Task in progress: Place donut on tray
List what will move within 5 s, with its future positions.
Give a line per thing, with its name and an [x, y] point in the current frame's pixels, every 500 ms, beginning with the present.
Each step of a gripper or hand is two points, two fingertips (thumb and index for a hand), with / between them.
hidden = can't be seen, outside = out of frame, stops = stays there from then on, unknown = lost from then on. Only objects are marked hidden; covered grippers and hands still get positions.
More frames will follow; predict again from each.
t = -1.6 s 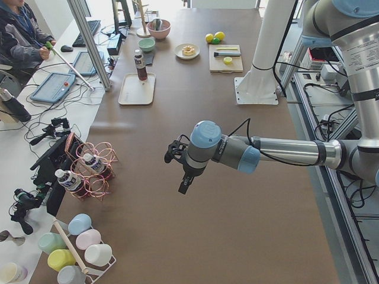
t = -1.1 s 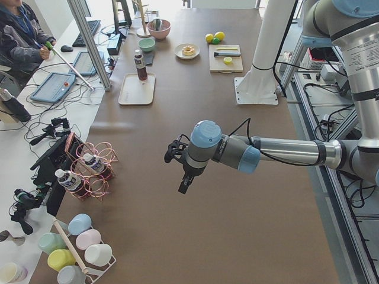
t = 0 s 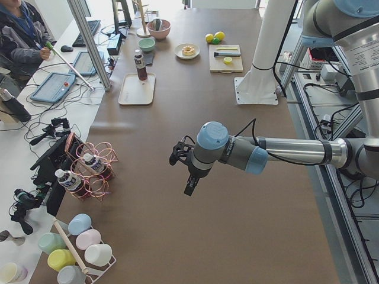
round cream plate: [187, 51] [187, 51] [187, 51] [187, 51] [187, 51] [187, 51] [187, 52] [185, 53] [186, 55] [188, 57] [190, 60]
hand on the left: [47, 48]/[50, 51] outside outside outside outside outside [38, 41]/[43, 45] [29, 35]/[36, 39] [33, 38]/[39, 41] [41, 44]/[44, 46] [48, 50]/[50, 51]
robot's left gripper: [188, 192]/[196, 174] [189, 194]/[197, 176] [190, 194]/[197, 176] [189, 195]/[197, 176] [189, 195]/[197, 176] [189, 194]/[197, 175] [189, 193]/[197, 174] [189, 189]/[196, 169] [178, 160]/[181, 141] [176, 120]/[177, 104] [188, 94]/[187, 80]
robot's right gripper: [185, 8]/[183, 3] [183, 14]/[182, 9] [183, 24]/[183, 19] [184, 34]/[184, 30] [186, 42]/[186, 38] [185, 45]/[185, 42] [185, 45]/[185, 44] [185, 44]/[185, 44] [183, 44]/[184, 44] [185, 50]/[185, 50] [190, 55]/[190, 54]

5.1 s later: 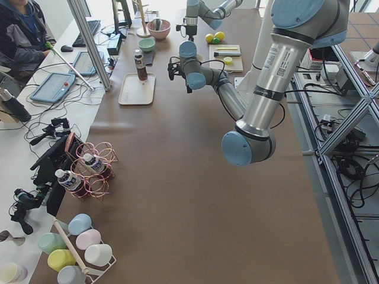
glazed yellow donut: hidden hidden hidden hidden hidden hidden [153, 79] [146, 82] [136, 89] stops
round cream plate: [190, 60] [193, 66] [194, 70] [195, 70] [188, 72] [174, 76] [160, 80] [148, 85] [137, 91] stops
robot's left gripper: [189, 92]/[188, 78] [192, 85]/[191, 73] [195, 84]/[194, 74] [197, 82]/[195, 76] [197, 79]/[197, 78] [192, 81]/[192, 79] [172, 87]/[171, 86] [150, 93]/[150, 93] [143, 100]/[142, 99] stops
robot's right gripper: [191, 55]/[191, 55] [196, 57]/[196, 57] [197, 59]/[197, 59] [197, 59]/[197, 59] [197, 59]/[197, 59] [194, 58]/[195, 56] [188, 51]/[191, 48] [186, 48]/[189, 44] [188, 44]/[189, 40] stops

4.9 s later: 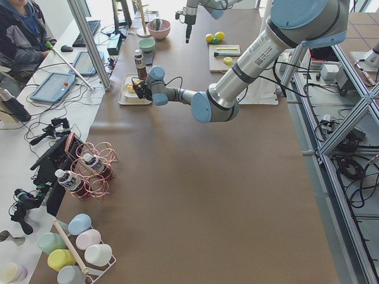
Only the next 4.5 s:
robot's left gripper: [144, 98]/[144, 97] [145, 99]/[142, 94] [148, 97]/[143, 89] [155, 108]/[154, 98] [162, 143]/[167, 132] [162, 179]/[172, 166] [169, 190]/[181, 174] stops
robot's right gripper: [187, 43]/[188, 38] [187, 42]/[188, 37] [186, 38]/[187, 33] [184, 24]/[183, 19] [184, 8]/[182, 2] [184, 5]/outside stops

